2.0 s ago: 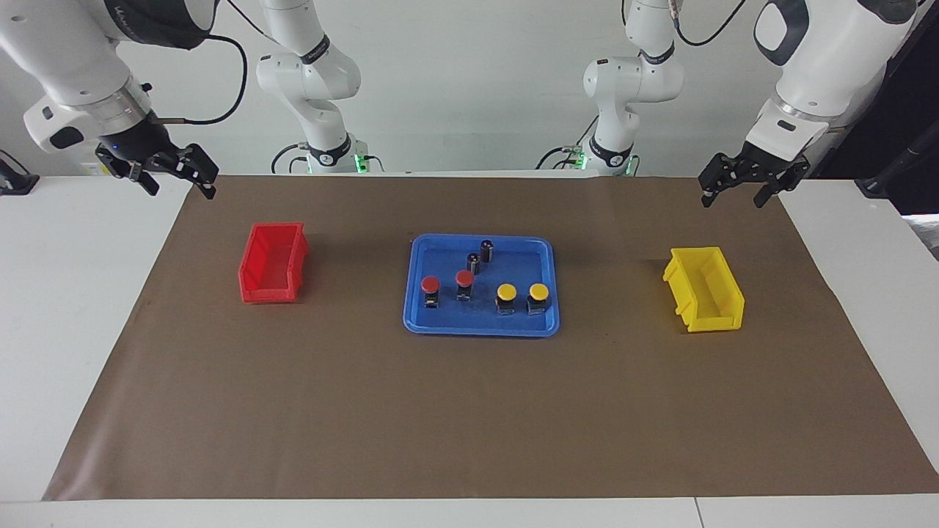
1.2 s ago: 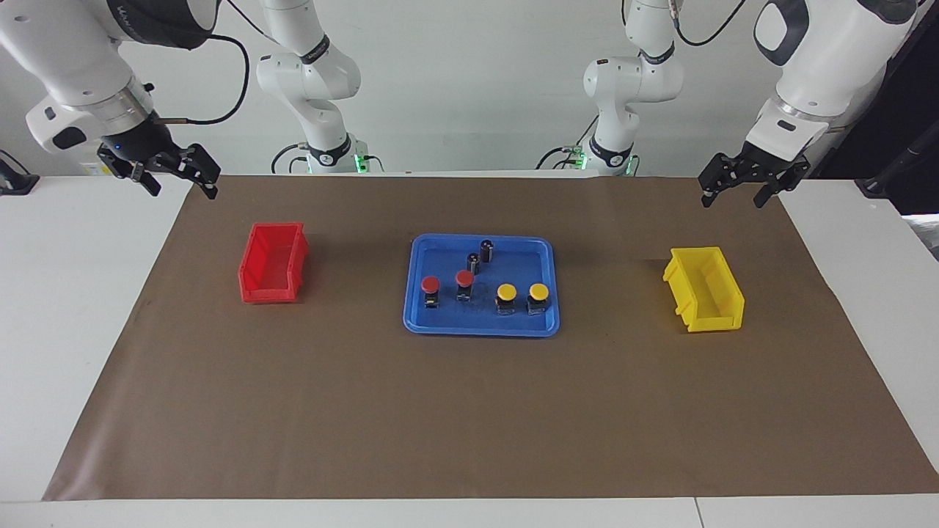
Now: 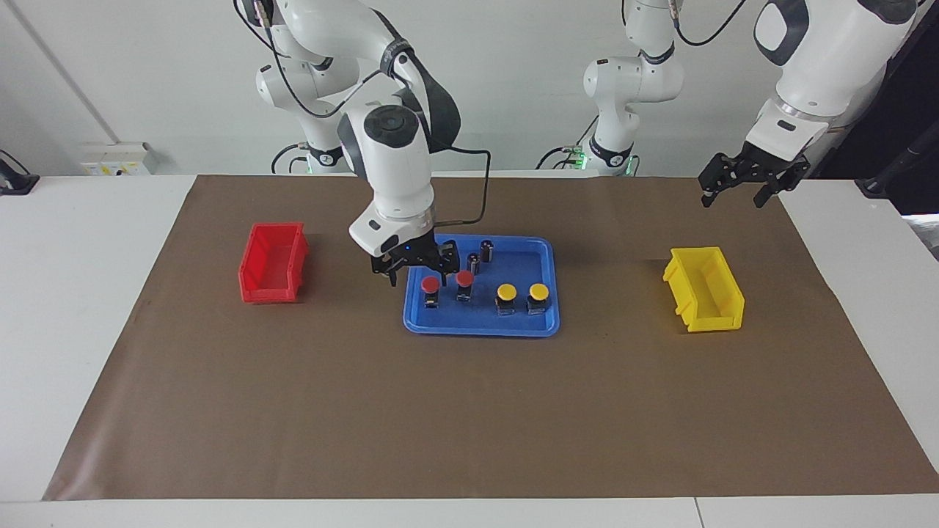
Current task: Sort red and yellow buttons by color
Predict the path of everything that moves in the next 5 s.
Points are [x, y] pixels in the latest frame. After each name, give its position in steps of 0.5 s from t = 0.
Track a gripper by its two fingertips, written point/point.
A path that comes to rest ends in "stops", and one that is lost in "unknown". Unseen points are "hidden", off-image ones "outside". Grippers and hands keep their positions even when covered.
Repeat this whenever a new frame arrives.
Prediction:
red push button: [430, 292] [430, 292] [430, 292] [430, 292] [430, 292] [430, 292] [409, 282] [307, 249] [254, 234] [266, 244] [272, 248]
robot's left gripper: [708, 203]/[757, 203] [708, 202]/[757, 202] [709, 199]/[757, 198] [710, 200]/[757, 198] [706, 202]/[753, 202] [705, 203]/[753, 202] [650, 234]/[694, 229] [539, 285]/[575, 278] [527, 293]/[555, 286] [529, 295]/[552, 289] [528, 285]/[544, 280]
robot's right gripper: [395, 283]/[441, 283] [406, 286]/[445, 285] [412, 286]/[446, 285] [415, 286]/[444, 285] [416, 286]/[442, 286] [421, 287]/[438, 287] [399, 275]/[418, 275] [269, 235]/[289, 233] [245, 227]/[262, 225] [257, 239]/[273, 238] [261, 243]/[277, 241]

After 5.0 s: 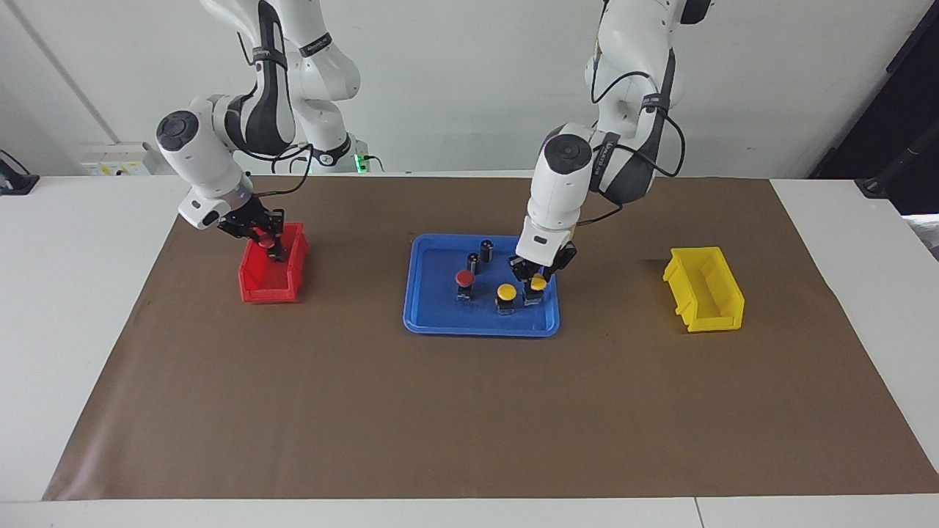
red push button: [464, 285] [464, 285] [464, 285] [464, 285] [464, 285] [464, 285] [464, 285] [464, 285] [462, 284] [439, 283] [304, 273]
yellow push button: [536, 289] [634, 274] [723, 271] [717, 269] [704, 272] stops
robot's left gripper: [527, 286]/[543, 282] [632, 268]/[651, 265] [736, 266]/[754, 263] [713, 261]/[729, 258] [699, 268]/[714, 265] [695, 267]/[717, 264] [722, 234]/[758, 230] [722, 203]/[771, 203] [720, 205]/[769, 207] [718, 208]/[767, 209] [580, 258]/[623, 253]
robot's right gripper: [260, 243]/[277, 241] [263, 245]/[279, 244] [258, 245]/[283, 242] [245, 236]/[275, 233] [349, 248]/[382, 248] [451, 279]/[481, 279] [447, 282]/[478, 283] [449, 283]/[477, 283] [452, 283]/[474, 283] [433, 281]/[451, 281] [290, 266]/[312, 266]

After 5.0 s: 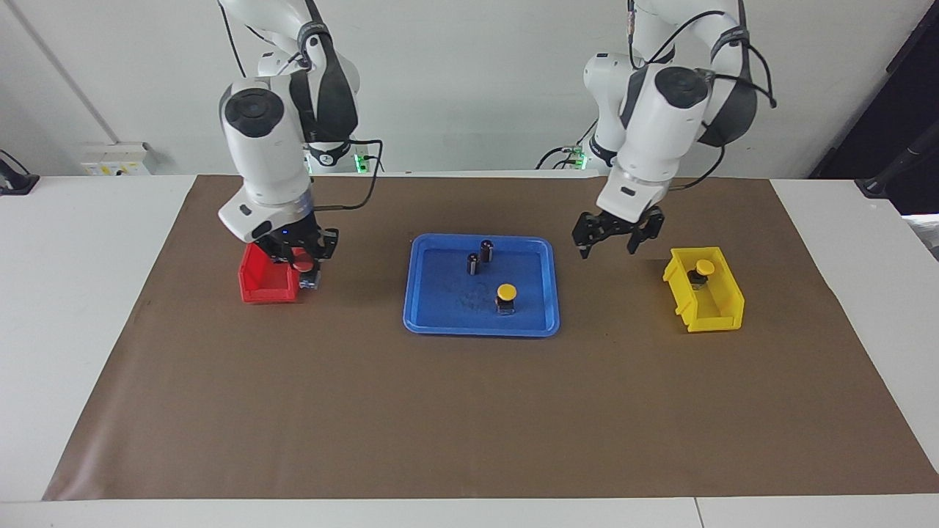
red push button: [305, 273] [272, 267] [262, 265] [266, 267] stops
yellow push button: [506, 299] [506, 299] [506, 299] [506, 299] [507, 299] [543, 288] [651, 272] [745, 281] [733, 293] [719, 301] [714, 305]
robot's left gripper: [586, 255]/[629, 251] [501, 278]/[540, 272] [483, 296]/[519, 289] [493, 300]/[521, 294] [498, 297]/[520, 292] [510, 285]/[527, 281] [663, 261]/[683, 257] [753, 278]/[770, 274] [729, 290]/[745, 285] [720, 296]/[735, 291] [711, 303]/[729, 298]
robot's right gripper: [295, 267]/[316, 267] [242, 262]/[262, 260] [252, 259]/[270, 257] [257, 265]/[275, 264] [258, 268]/[281, 266] [239, 261]/[272, 258] [191, 209]/[243, 206] [169, 196]/[224, 195] [162, 201]/[216, 201] [156, 188]/[210, 189] [157, 188]/[211, 188]

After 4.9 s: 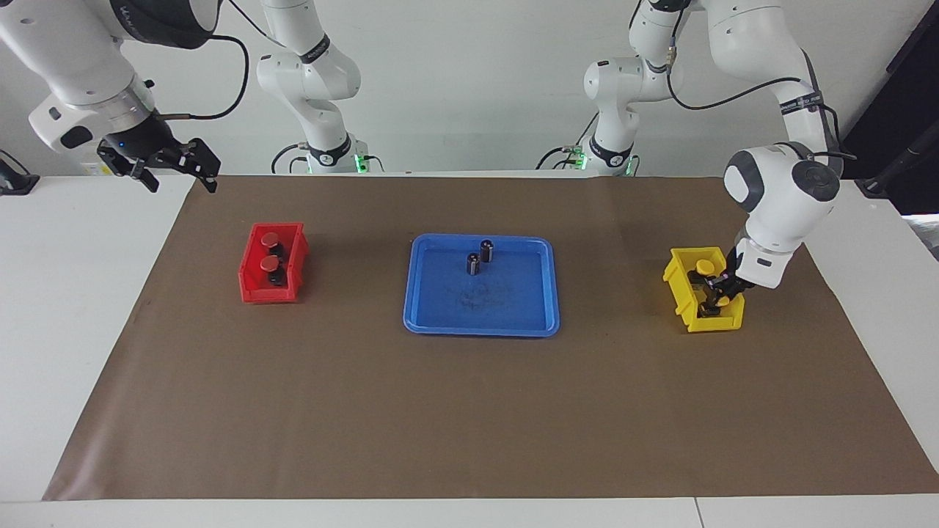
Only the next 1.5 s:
robot's left gripper: [712, 303]/[728, 298] [710, 299]/[746, 290] [727, 269]/[771, 265] [740, 223]/[788, 220]

